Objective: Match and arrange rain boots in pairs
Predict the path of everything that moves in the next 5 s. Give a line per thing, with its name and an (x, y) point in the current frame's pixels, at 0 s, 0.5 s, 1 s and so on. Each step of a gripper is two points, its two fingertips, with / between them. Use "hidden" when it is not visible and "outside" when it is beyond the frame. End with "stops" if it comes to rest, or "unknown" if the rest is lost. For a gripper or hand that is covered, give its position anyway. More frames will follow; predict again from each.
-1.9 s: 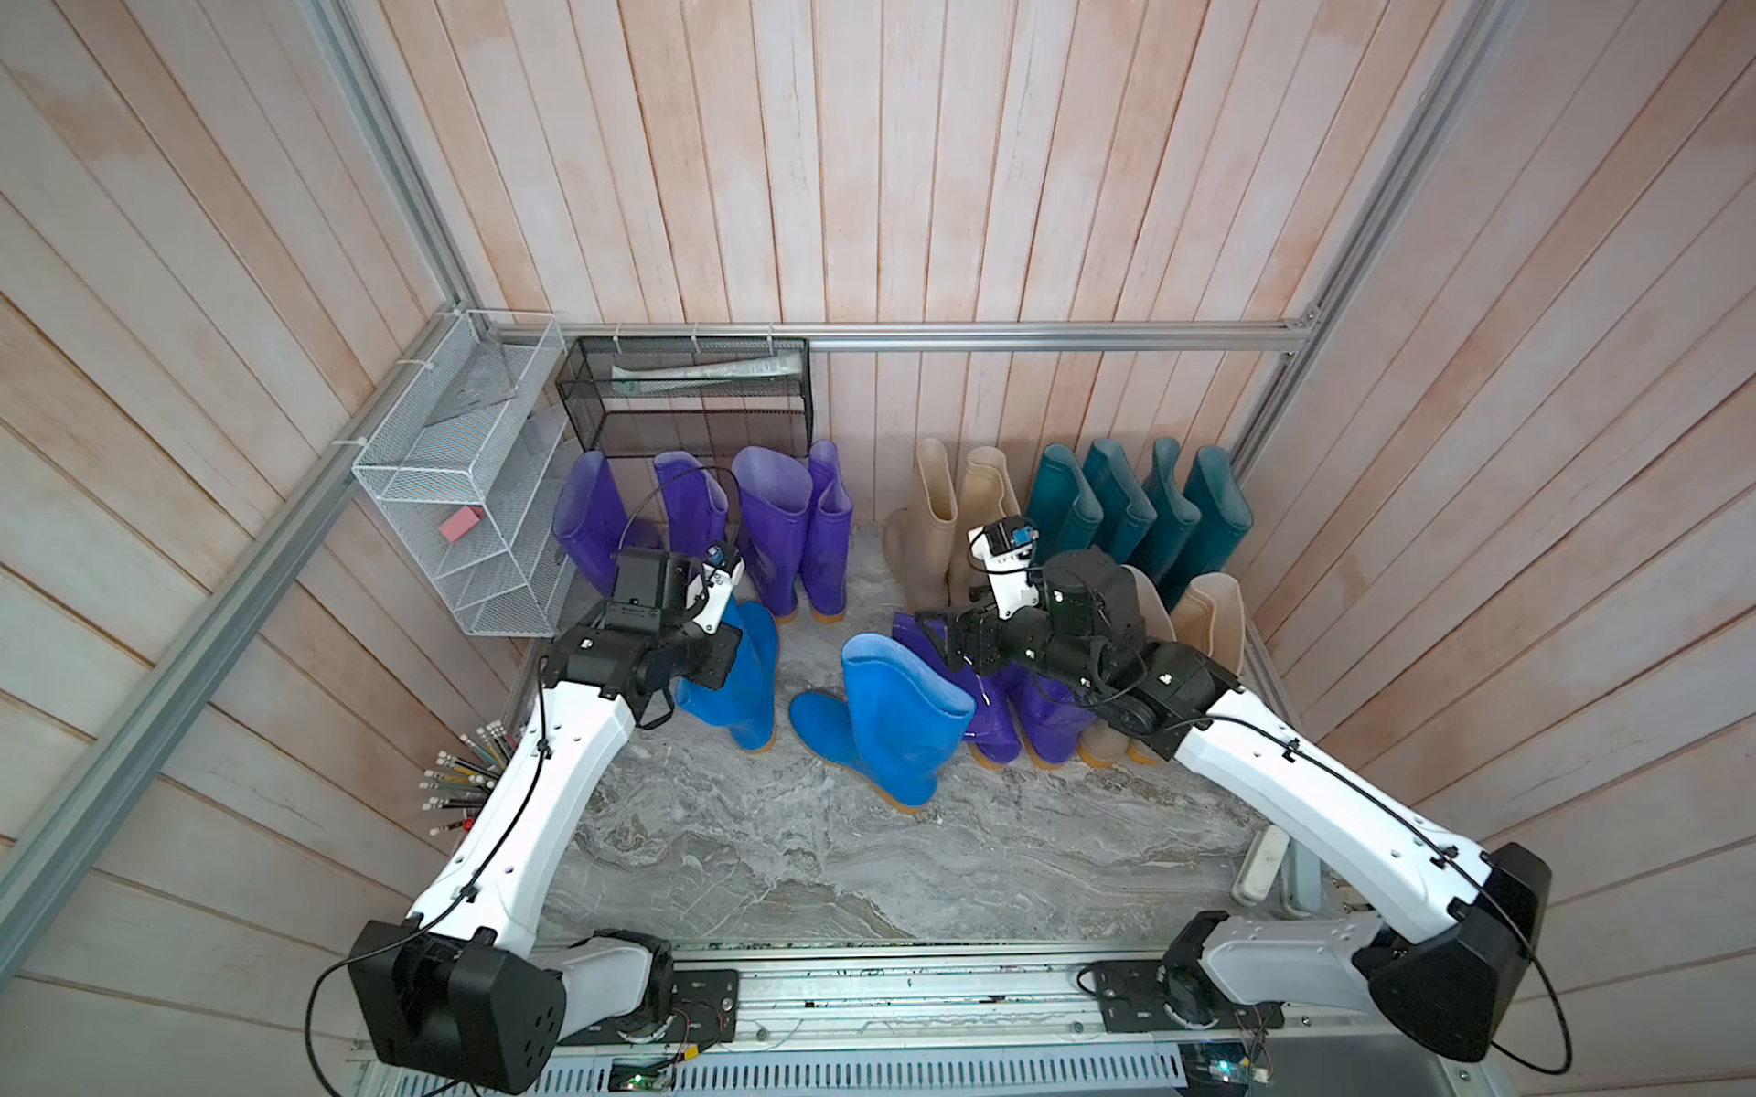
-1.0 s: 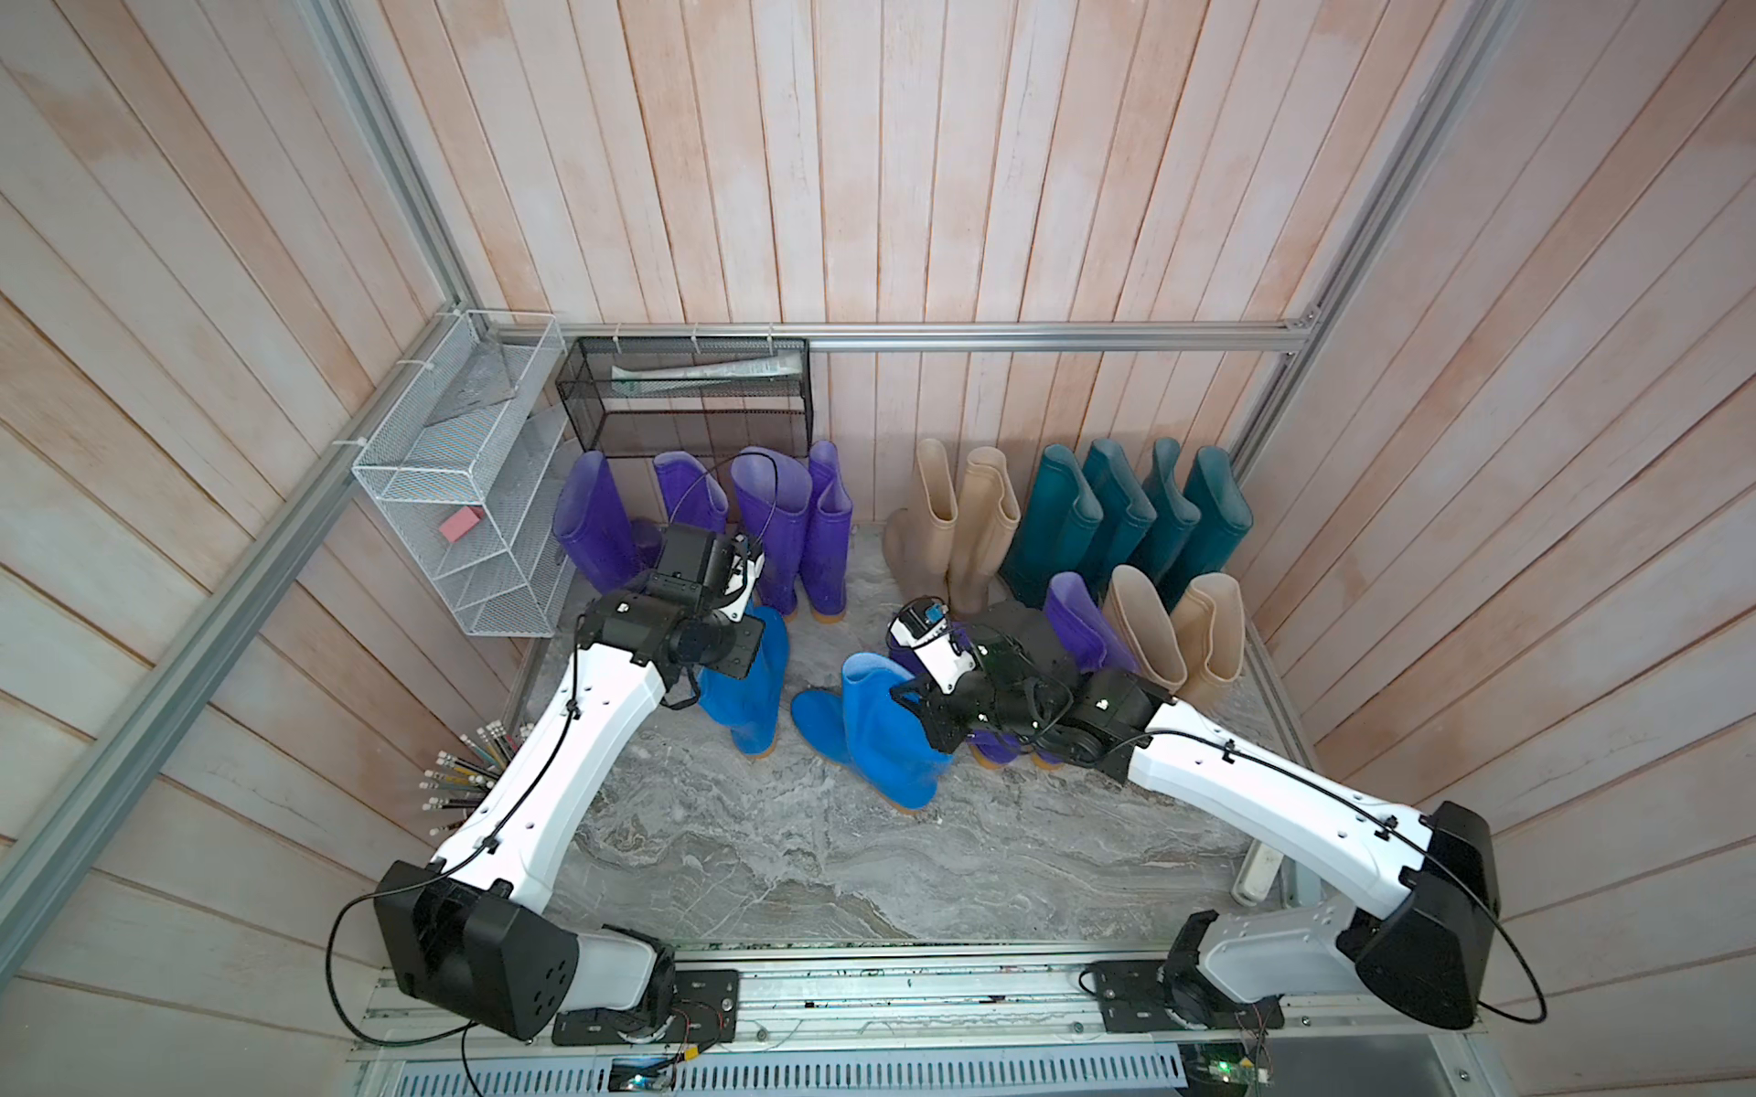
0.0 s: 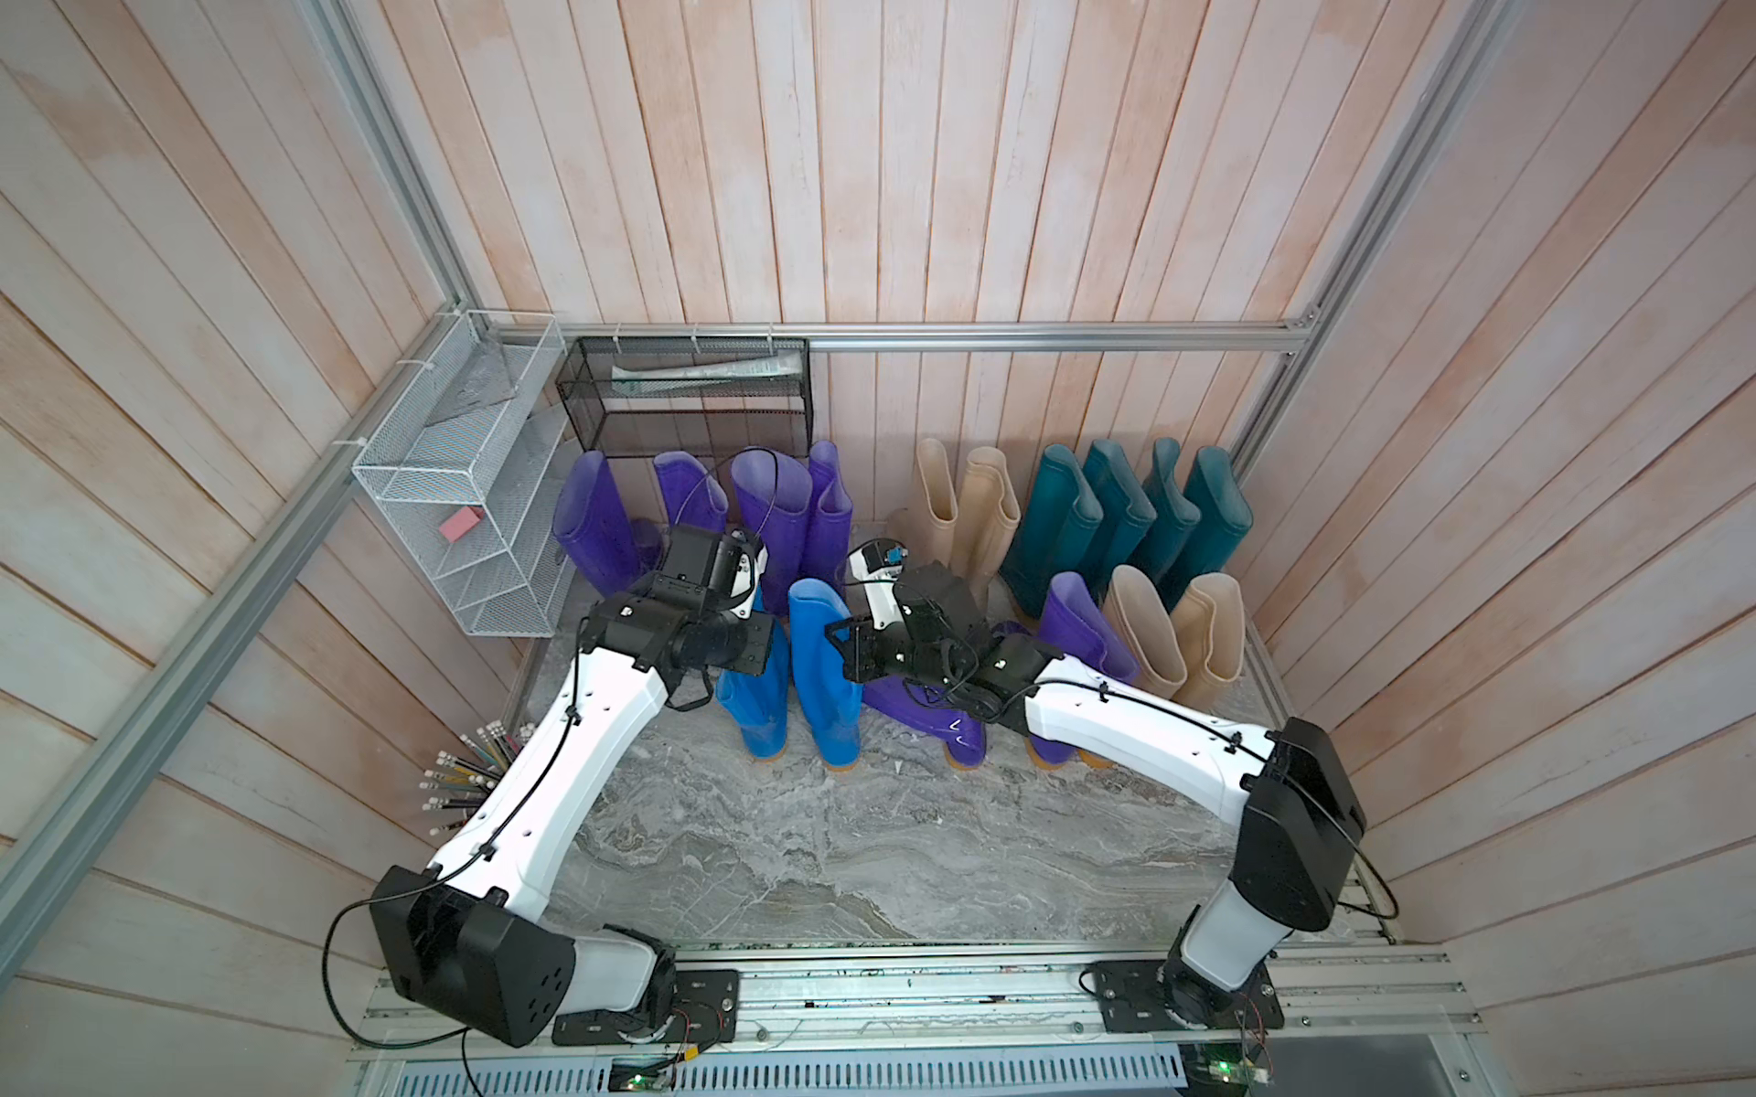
robot's left gripper: (752, 636)/(757, 637) (744, 623)/(782, 632) (718, 575)/(788, 590) (746, 577)/(811, 594) (728, 593)/(795, 606) (721, 593)/(788, 608) (736, 597)/(797, 613) (744, 600)/(804, 618) (738, 606)/(799, 626) (738, 607)/(799, 626) (765, 598)/(821, 617)
robot's right gripper: (825, 632)/(829, 631) (808, 620)/(821, 619) (839, 575)/(879, 572) (891, 588)/(941, 588) (871, 589)/(932, 590) (903, 603)/(929, 604) (932, 620)/(966, 619) (900, 786)/(943, 746) (935, 782)/(965, 742) (959, 730)/(972, 719) (972, 709)/(975, 708)

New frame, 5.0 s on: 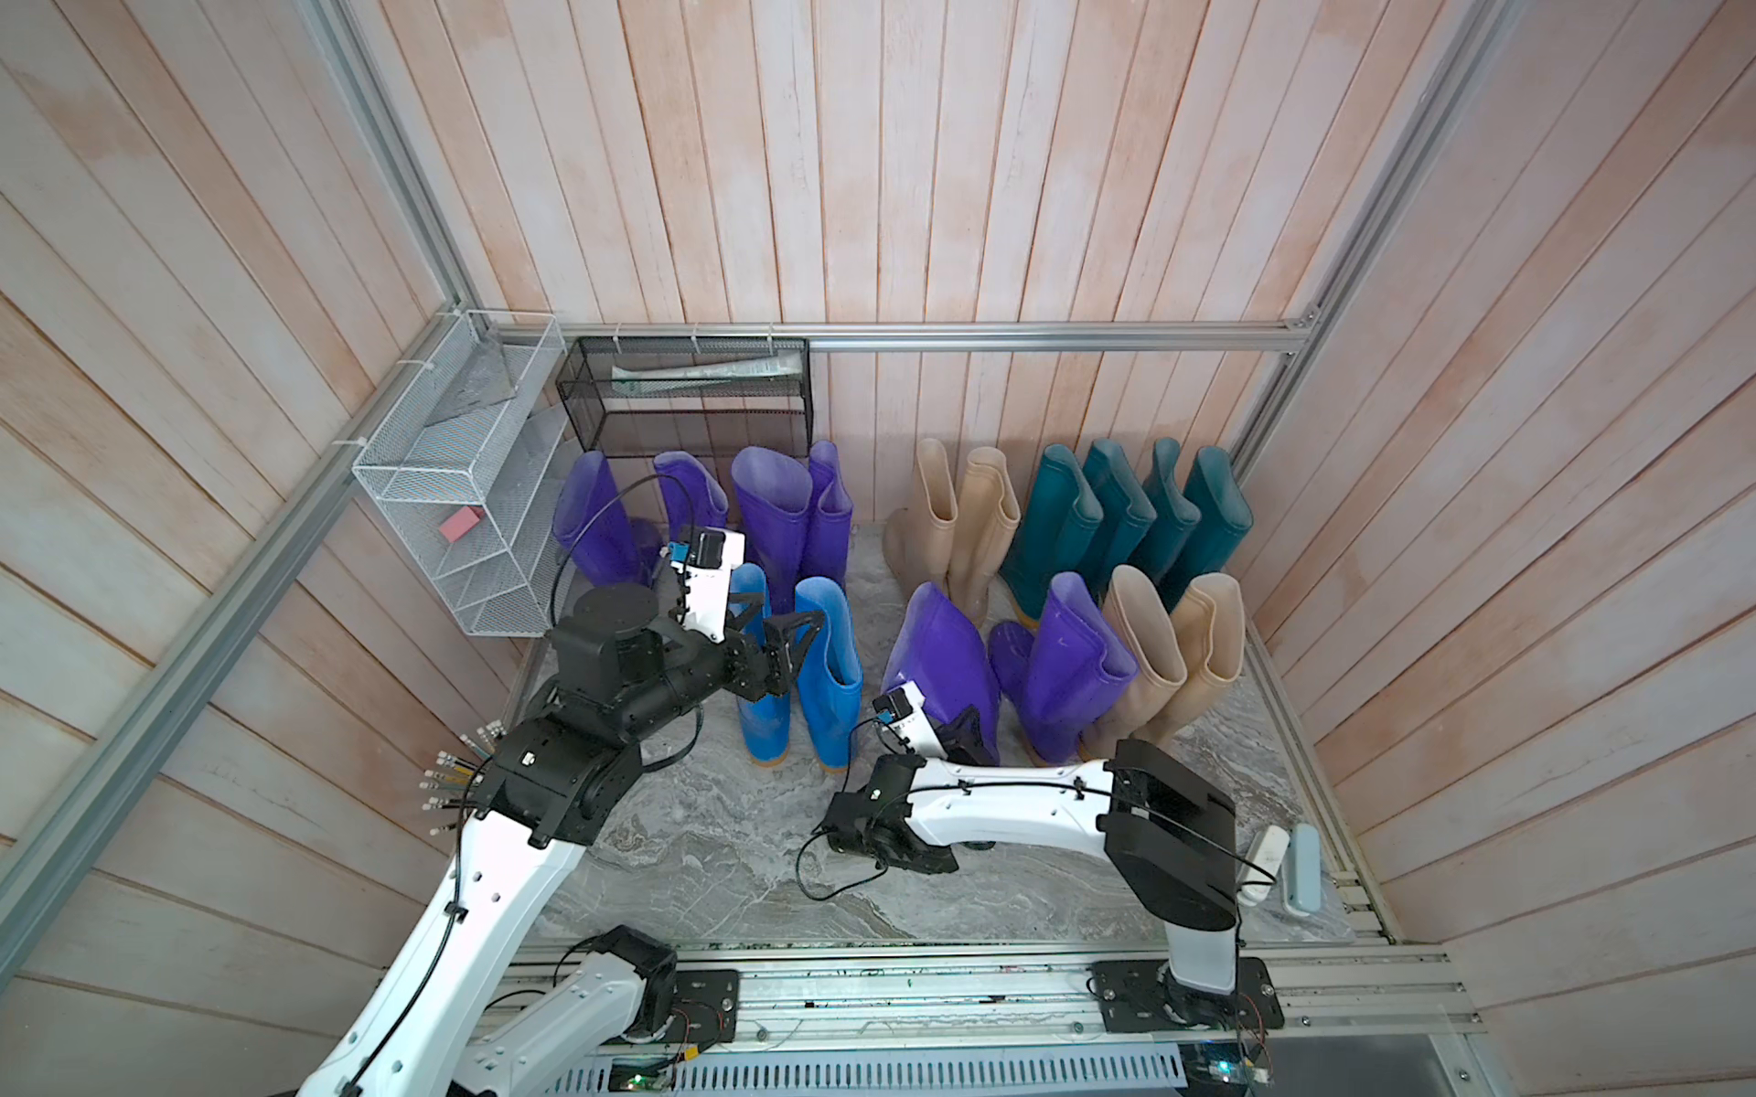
purple rain boot: (941, 680) (939, 687) (931, 702) (927, 714) (927, 710) (927, 709) (926, 703) (922, 679) (911, 662) (895, 658) (884, 666)
robot's left gripper: (765, 598)/(821, 617) (825, 616)/(875, 640) (900, 674)/(951, 698) (884, 674)/(942, 696) (903, 687)/(956, 692) (921, 687)/(956, 691) (921, 687)/(946, 692) (925, 673)/(926, 673) (885, 639)/(887, 640) (858, 634)/(860, 634) (863, 643)/(864, 643)
robot's right gripper: (972, 709)/(975, 708) (957, 724)/(961, 723) (942, 738)/(945, 736) (943, 733)/(947, 732) (945, 736)/(949, 735) (947, 739)/(950, 738) (941, 742)/(945, 741) (935, 750)/(980, 733) (1021, 676)/(1076, 672) (1031, 656)/(1086, 651) (977, 667)/(978, 667)

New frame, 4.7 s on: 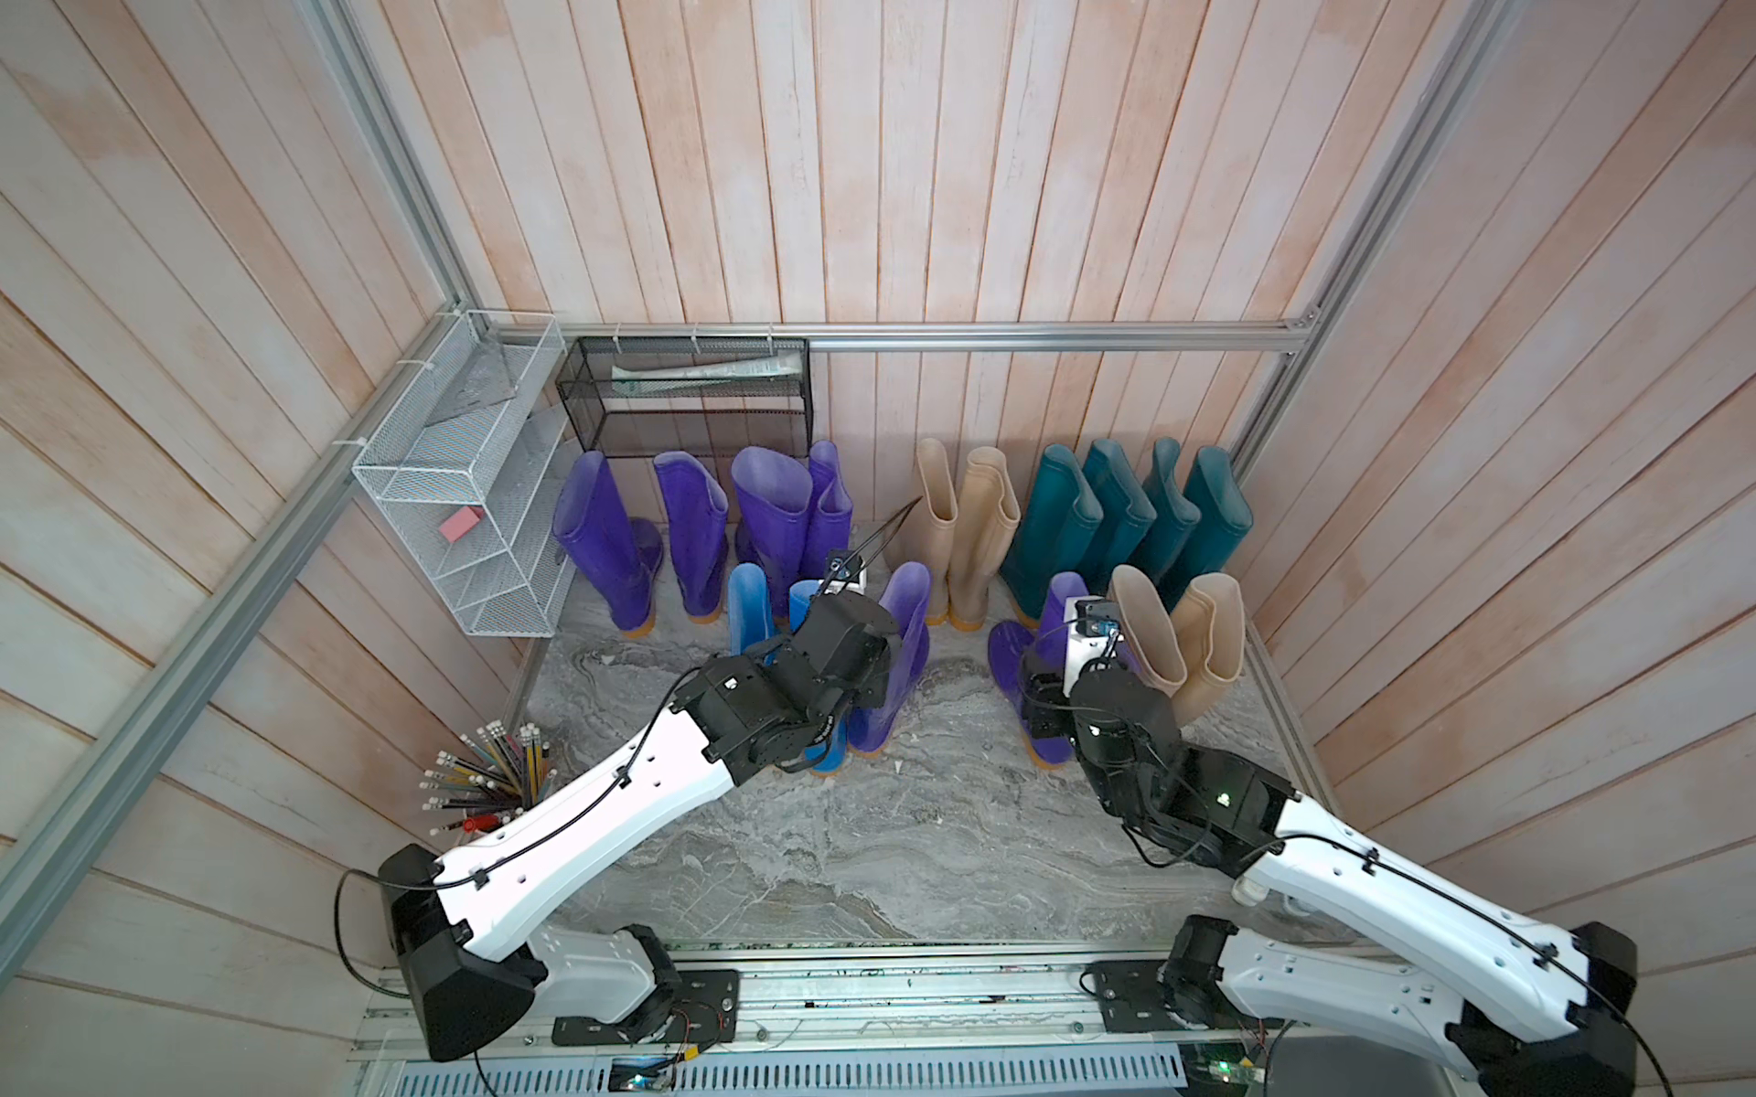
purple rain boot: (1056, 669) (1061, 669) (1062, 669) (1062, 669) (1062, 669) (1057, 671) (1052, 676) (1021, 673) (968, 676) (934, 676) (933, 675)
robot's left gripper: (856, 639)/(857, 639) (866, 648)/(868, 648) (872, 650)/(873, 650) (843, 649)/(866, 648) (827, 604)/(872, 605) (824, 583)/(884, 599) (743, 589)/(811, 598) (742, 587)/(809, 596) (745, 592)/(811, 602) (743, 592)/(809, 601) (720, 578)/(799, 588)
robot's right gripper: (1023, 650)/(1071, 645) (964, 673)/(965, 673) (926, 662)/(927, 662) (920, 670)/(921, 670) (926, 646)/(929, 646) (990, 577)/(1030, 573) (1059, 623)/(1082, 619) (1014, 617)/(1017, 616) (952, 614)/(955, 613) (939, 618)/(945, 616) (1011, 571)/(1056, 563)

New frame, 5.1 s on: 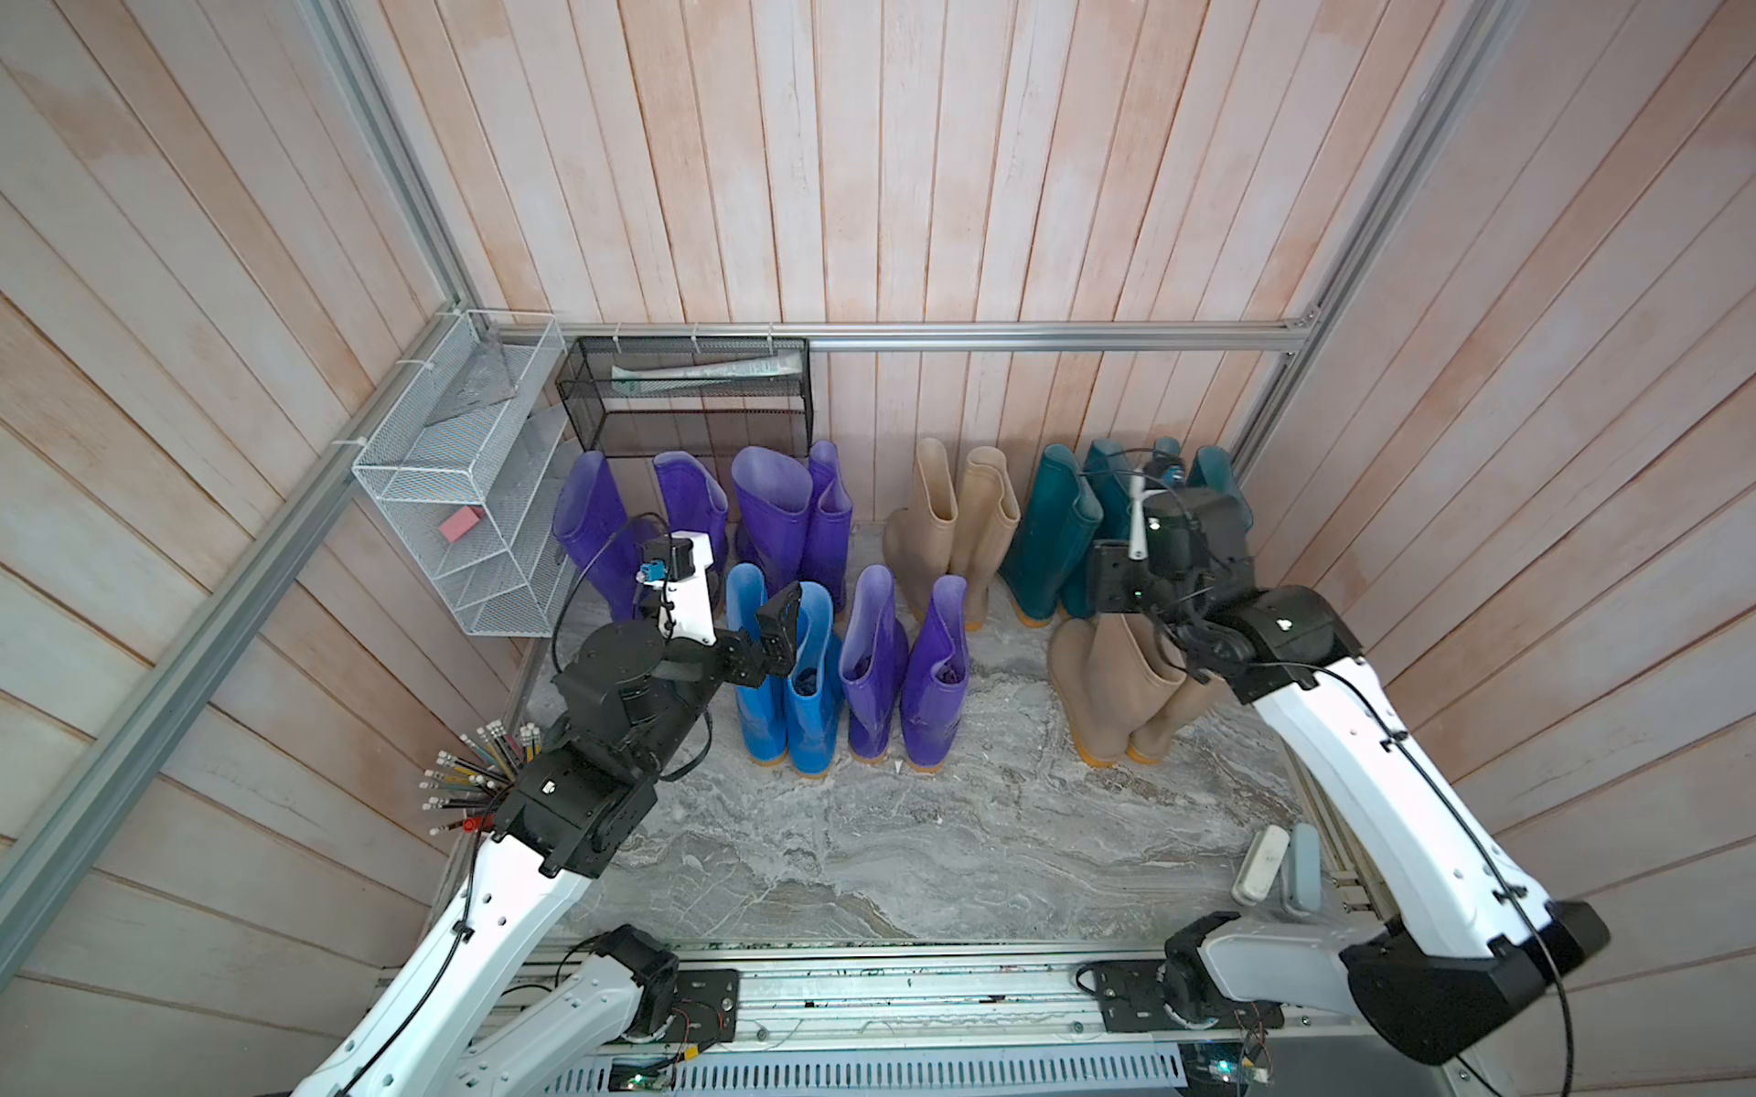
beige rain boot: (1111, 669) (1111, 669) (1111, 669) (1115, 669) (1116, 669) (1115, 669) (1106, 666) (1056, 666) (1022, 666) stops
beige rain boot: (1188, 664) (1180, 669) (1180, 669) (1180, 669) (1180, 669) (1177, 669) (1163, 672) (1109, 680) (1079, 673) stops
robot's left gripper: (718, 577)/(798, 588) (714, 581)/(795, 591) (715, 584)/(795, 595) (716, 586)/(796, 597) (716, 588)/(796, 599) (717, 590)/(797, 601) (716, 590)/(795, 600) (715, 590)/(794, 600) (712, 589)/(791, 598) (689, 581)/(772, 587) (609, 611)/(703, 616)
robot's right gripper: (1093, 555)/(1145, 556) (1164, 618)/(1226, 629) (1152, 606)/(1209, 617) (1151, 612)/(1206, 624) (1173, 622)/(1229, 637) (1180, 622)/(1232, 636) (1153, 624)/(1156, 624) (1074, 624)/(1077, 624) (1042, 624)/(1045, 624) (1033, 595)/(1099, 588) (1190, 568)/(1289, 585)

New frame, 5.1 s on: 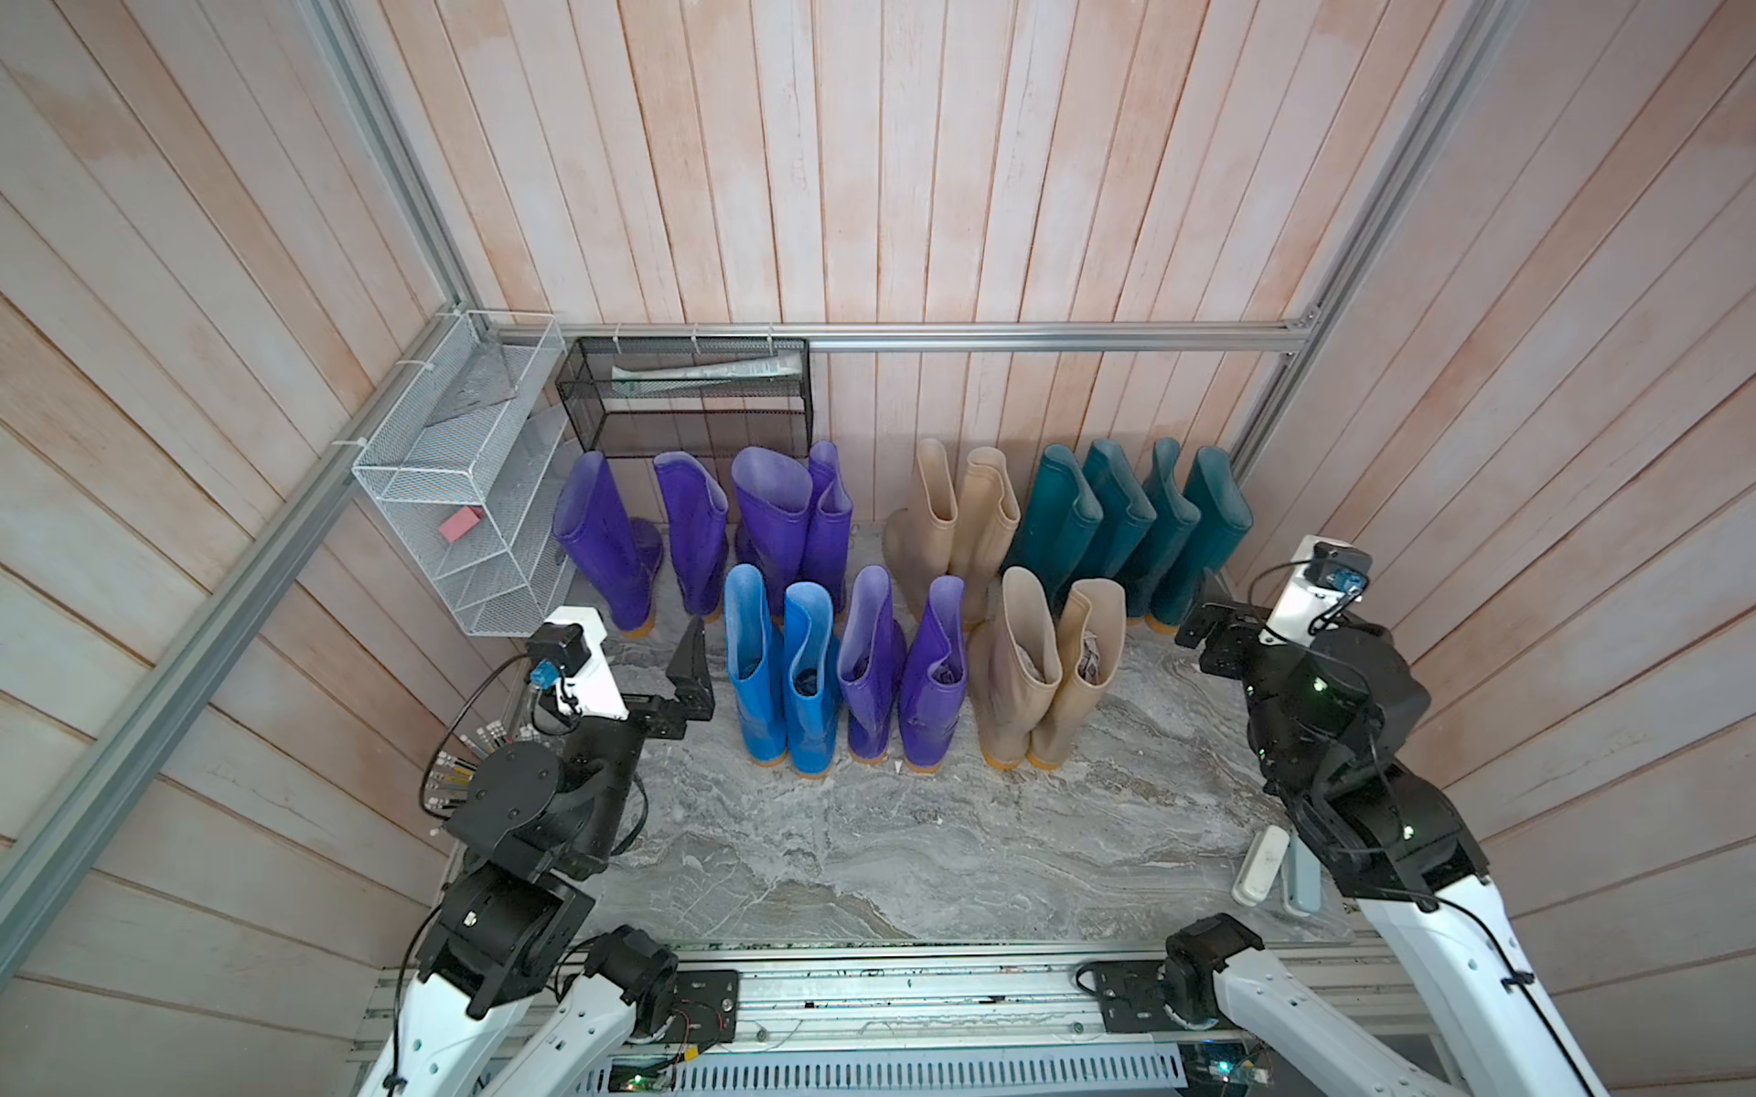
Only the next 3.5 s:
robot's left gripper: (606, 613)/(702, 617) (503, 593)/(588, 566) (594, 665)/(660, 651) (617, 667)/(683, 663) (630, 665)/(695, 668) (623, 667)/(688, 666) (658, 666)/(721, 670) (652, 661)/(716, 664)
robot's right gripper: (1201, 571)/(1300, 590) (1226, 562)/(1317, 585) (1172, 630)/(1249, 643) (1129, 688)/(1195, 697) (1136, 666)/(1202, 676) stops

